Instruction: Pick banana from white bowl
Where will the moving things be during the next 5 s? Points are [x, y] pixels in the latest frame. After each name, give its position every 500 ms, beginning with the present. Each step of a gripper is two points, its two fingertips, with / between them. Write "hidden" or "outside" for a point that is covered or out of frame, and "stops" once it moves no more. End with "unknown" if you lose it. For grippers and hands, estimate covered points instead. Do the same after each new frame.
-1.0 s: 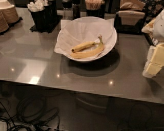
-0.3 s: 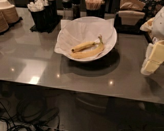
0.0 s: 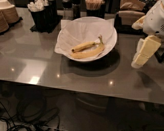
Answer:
white gripper with yellow fingers: [136, 66]/[133, 27] [132, 65]/[129, 26] [122, 62]/[120, 25] [110, 59]/[107, 24] [100, 55]/[96, 23] [92, 51]/[89, 25] [90, 47]/[88, 31] [89, 50]/[86, 31] [87, 53]/[84, 35] [85, 53]/[83, 38] [86, 54]/[84, 40]

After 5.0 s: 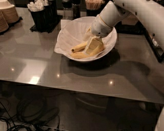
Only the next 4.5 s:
large yellow banana: [91, 52] [91, 52] [91, 53] [90, 53] [89, 53] [90, 47] [91, 42] [94, 42] [101, 48] [111, 51]
white gripper with yellow fingers: [86, 54]/[84, 40] [87, 57]/[85, 43] [87, 59]/[85, 47] [86, 60]/[85, 49] [85, 60]/[85, 51] [86, 54]/[86, 45] [86, 48]/[86, 39] [89, 48]/[90, 38] [95, 53]/[96, 42] [102, 58]/[105, 46]

